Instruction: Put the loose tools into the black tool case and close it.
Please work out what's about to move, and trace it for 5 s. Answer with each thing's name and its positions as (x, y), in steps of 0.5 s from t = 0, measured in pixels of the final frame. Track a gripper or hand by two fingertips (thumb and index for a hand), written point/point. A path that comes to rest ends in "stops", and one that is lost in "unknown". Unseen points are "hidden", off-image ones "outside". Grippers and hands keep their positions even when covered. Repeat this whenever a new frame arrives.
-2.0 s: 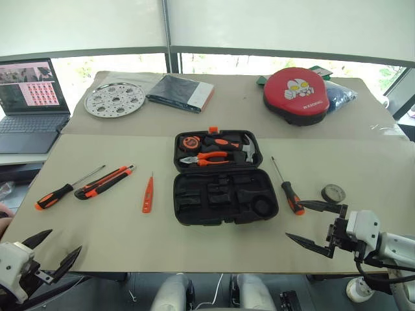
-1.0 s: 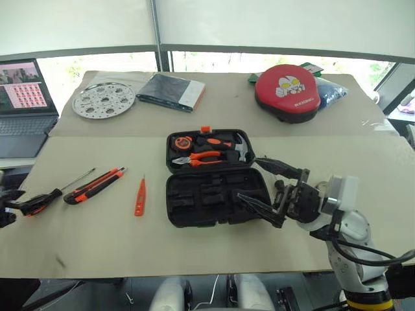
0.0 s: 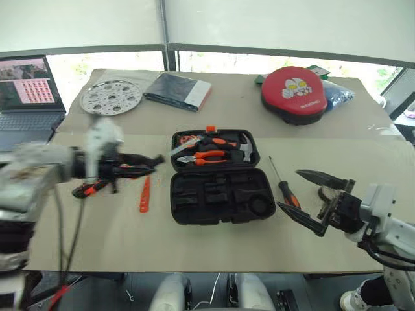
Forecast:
black and orange screwdriver: (158, 160) (211, 179) (211, 178) (213, 176) (213, 178) (211, 178) stops
black and orange screwdriver: (285, 187) (283, 187) (287, 189) (287, 189) (287, 189) (287, 189) (287, 189) (288, 188) (276, 179) (246, 166) (232, 183)
left gripper: (154, 160)/(156, 170) (196, 181)/(195, 187) (204, 176)/(202, 183) (215, 169)/(215, 176) (216, 174)/(215, 178) (186, 154)/(193, 169) (124, 192)/(134, 223) (145, 179)/(156, 210) (148, 176)/(160, 206) (145, 179)/(157, 208) (144, 185)/(157, 215)
right gripper: (296, 171)/(277, 202) (301, 180)/(284, 211) (296, 190)/(280, 222) (294, 193)/(278, 223) (295, 190)/(278, 218) (323, 196)/(301, 216) (351, 221)/(323, 236) (307, 185)/(290, 197) (284, 179)/(278, 186) (252, 163)/(255, 173) (238, 177)/(241, 185)

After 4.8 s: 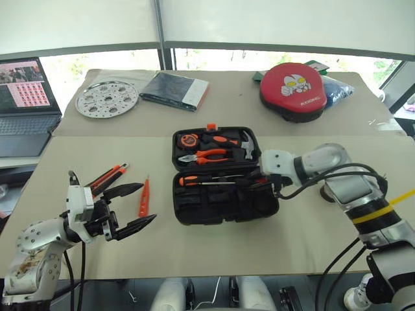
black and orange screwdriver: (209, 178) (207, 179) (205, 181) (203, 182) (200, 182) (198, 182) (198, 182) (198, 182) (201, 182) (204, 182) (208, 181)
black and orange screwdriver: (235, 183) (228, 181) (227, 187) (223, 189) (220, 189) (219, 189) (220, 189) (219, 189) (221, 189) (225, 189) (229, 189)
orange voltage tester pen: (144, 198) (141, 199) (141, 199) (140, 199) (137, 200) (136, 201) (136, 201) (136, 201) (138, 200) (141, 198) (145, 195)
orange and black utility knife: (99, 183) (96, 184) (96, 184) (94, 185) (91, 187) (89, 187) (91, 186) (90, 187) (93, 186) (98, 184) (103, 182)
roll of black tape: (331, 192) hidden (328, 190) hidden (320, 185) (321, 185) (323, 186) (322, 186) (323, 186) (327, 187) (331, 188)
black tool case: (222, 177) (219, 178) (217, 180) (215, 181) (212, 181) (211, 181) (211, 181) (211, 181) (213, 181) (216, 180) (219, 180)
left gripper: (144, 185)/(157, 214) (145, 185)/(158, 215) (146, 182)/(158, 211) (143, 181)/(157, 209) (141, 185)/(155, 212) (130, 189)/(147, 214) (131, 185)/(148, 210) (134, 181)/(151, 205) (134, 185)/(150, 203) (138, 193)/(149, 202) (141, 201)/(148, 200)
right gripper: (241, 178)/(244, 187) (233, 175)/(236, 183) (230, 163)/(227, 187) (229, 172)/(228, 184) (222, 180)/(222, 185) (216, 182)/(216, 186) (211, 182)/(211, 186) (205, 182)/(205, 186) (215, 179)/(214, 190) (235, 173)/(232, 197) (254, 166)/(249, 204)

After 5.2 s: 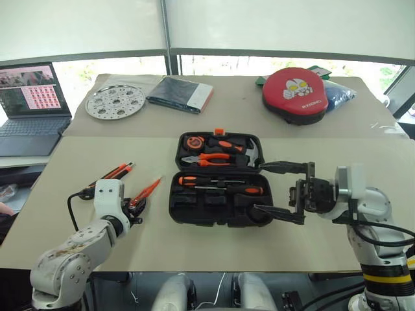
orange voltage tester pen: (144, 194) (165, 187) (202, 188) (202, 195) stops
left gripper: (134, 200)/(145, 200) (152, 192)/(157, 196) (181, 184)/(181, 194) (183, 189)/(184, 198) (185, 185)/(185, 199) (188, 181)/(187, 199) (194, 180)/(194, 196) (195, 185)/(194, 195) (196, 189)/(195, 195) (156, 188)/(163, 194) (91, 185)/(112, 194)
right gripper: (259, 166)/(254, 206) (266, 170)/(259, 208) (275, 175)/(266, 211) (275, 179)/(266, 215) (274, 178)/(265, 214) (273, 177)/(264, 213) (272, 176)/(262, 212) (271, 177)/(262, 212) (271, 177)/(261, 212) (268, 178)/(258, 212) (264, 178)/(254, 212)

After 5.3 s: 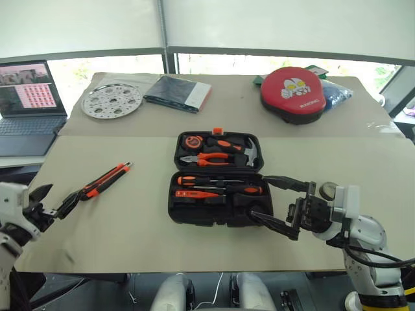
orange and black utility knife: (104, 182) (97, 185) (139, 179) (180, 194) (211, 211) stops
left gripper: (53, 184)/(82, 193) (89, 179)/(105, 188) (138, 173)/(145, 187) (174, 190)/(180, 203) (202, 208)/(206, 220) (209, 191)/(210, 202) (216, 194)/(216, 200) (215, 202)/(215, 207) (218, 199)/(218, 204) (217, 204)/(217, 209) (216, 209)/(216, 214)
right gripper: (261, 178)/(251, 212) (260, 174)/(247, 209) (275, 173)/(260, 207) (285, 180)/(271, 214) (292, 188)/(278, 221) (292, 185)/(277, 218) (292, 185)/(276, 216) (291, 185)/(276, 217) (289, 184)/(273, 214) stops
human hand: outside outside outside outside (6, 144)/(15, 141) (3, 135)/(10, 132) (3, 128)/(10, 122) outside outside outside outside

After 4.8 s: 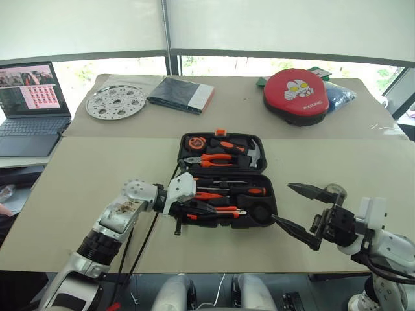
roll of black tape: (335, 193) (335, 193) (334, 193) (331, 191) (332, 192) (331, 191) (330, 190) (308, 193) (259, 204) (258, 207) (257, 211)
left gripper: (216, 209)/(215, 213) (217, 211)/(216, 216) (218, 213)/(217, 219) (203, 206)/(204, 218) (155, 189)/(160, 220) (169, 183)/(171, 220) (179, 182)/(182, 221) (176, 191)/(177, 228) (165, 198)/(169, 234) (167, 184)/(169, 206) (168, 170)/(170, 177)
right gripper: (287, 185)/(271, 215) (288, 185)/(271, 216) (289, 186)/(272, 216) (307, 193)/(288, 220) (365, 211)/(338, 229) (351, 186)/(332, 206) (333, 186)/(323, 199) (306, 194)/(301, 200) (257, 208)/(252, 215) (261, 191)/(257, 196) (264, 175)/(263, 178)

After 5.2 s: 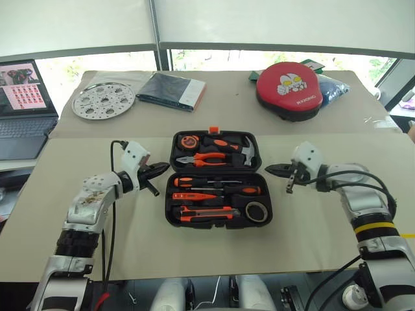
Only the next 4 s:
black and orange screwdriver: (206, 182) (206, 189) (207, 192) (207, 192) (206, 192) (201, 193) (197, 193) hidden hidden
black and orange screwdriver: (228, 190) (229, 198) (230, 201) (230, 201) (229, 201) (224, 201) (219, 201) hidden hidden
orange voltage tester pen: (196, 196) (196, 204) (196, 207) (196, 207) (196, 208) (191, 208) (186, 209) hidden hidden
orange and black utility knife: (206, 213) (206, 222) (206, 226) (206, 226) (205, 226) (201, 227) (197, 227) hidden hidden
roll of black tape: (256, 212) (258, 222) (259, 227) (259, 227) (258, 227) (254, 226) (250, 224) hidden hidden
black tool case: (218, 181) (219, 188) (219, 192) (219, 192) (218, 192) (214, 190) (210, 189) (215, 206) (220, 214)
left gripper: (169, 164)/(170, 166) (172, 176)/(173, 179) (173, 173)/(174, 177) (176, 164)/(177, 169) (180, 163)/(180, 168) (167, 166)/(169, 171) (155, 168)/(157, 174) (153, 179)/(158, 186) (157, 175)/(159, 178)
right gripper: (265, 168)/(265, 170) (263, 179)/(263, 181) (264, 174)/(262, 178) (261, 166)/(258, 171) (258, 167)/(257, 172) (259, 167)/(258, 172) (261, 168)/(259, 173) (269, 195)/(266, 200) (277, 230)/(276, 233)

